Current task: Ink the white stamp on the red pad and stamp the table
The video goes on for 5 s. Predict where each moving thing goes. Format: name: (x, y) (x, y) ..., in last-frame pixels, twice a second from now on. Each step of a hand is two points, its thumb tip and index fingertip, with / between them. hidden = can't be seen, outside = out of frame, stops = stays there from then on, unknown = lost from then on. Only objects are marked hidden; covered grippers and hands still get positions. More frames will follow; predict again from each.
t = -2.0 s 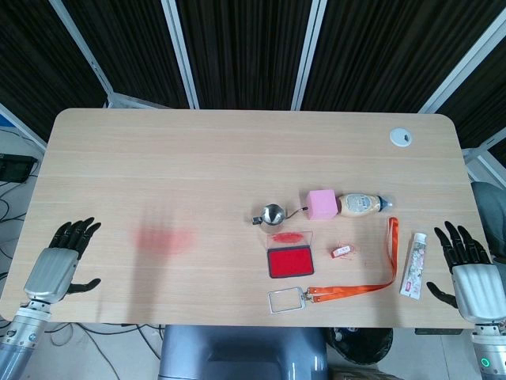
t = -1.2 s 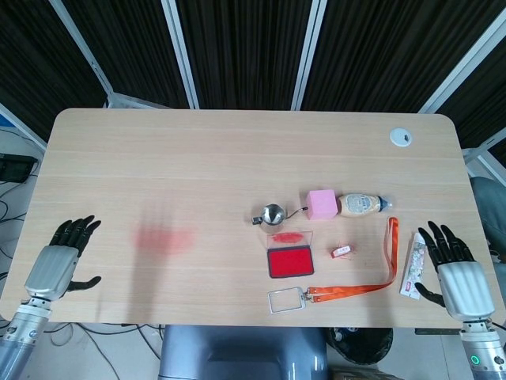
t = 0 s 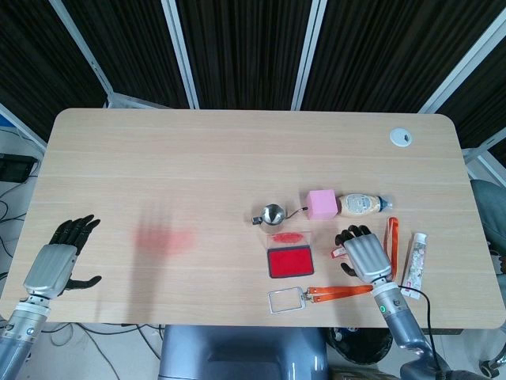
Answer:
small white stamp with red base: (342, 251) (342, 251) (342, 251) (342, 251) (342, 251) (342, 251) (338, 253) (322, 264) (306, 266) (299, 263) (297, 263)
right robot hand: (342, 264)/(336, 242) (342, 260)/(339, 243) (342, 258)/(340, 245) (341, 256)/(338, 246) (340, 256)/(338, 246) (339, 255)/(338, 247) (337, 257)/(336, 249) (321, 268)/(319, 260) (305, 270)/(304, 260) (298, 269)/(297, 259) (295, 269)/(295, 258)

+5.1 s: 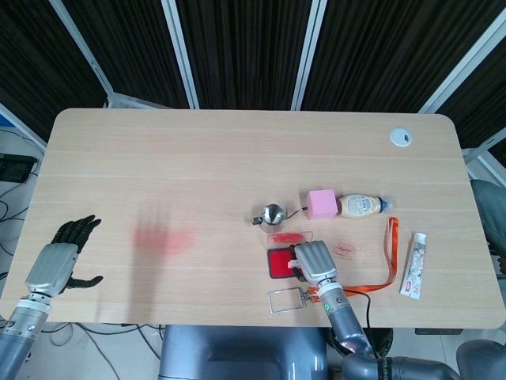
small white stamp with red base: (296, 263) (295, 262) (293, 261) (293, 261) (299, 257) (318, 252) (337, 251) stops
right robot hand: (295, 268)/(294, 258) (294, 267)/(293, 257) (292, 266)/(291, 256) (291, 267)/(290, 256) (297, 262)/(297, 252) (316, 257)/(316, 247) (335, 256)/(336, 247) stops

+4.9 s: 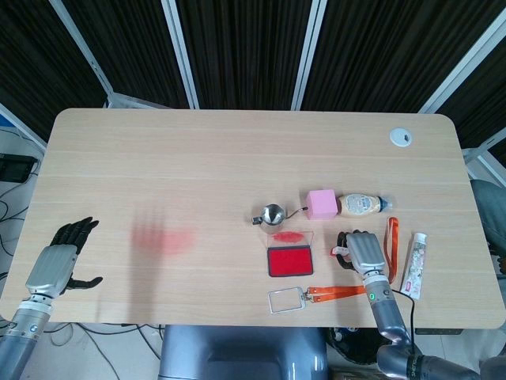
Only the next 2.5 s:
right robot hand: (338, 255)/(339, 246) (339, 256)/(341, 247) (340, 257)/(341, 247) (341, 260)/(340, 244) (343, 264)/(340, 218) (379, 256)/(373, 203)

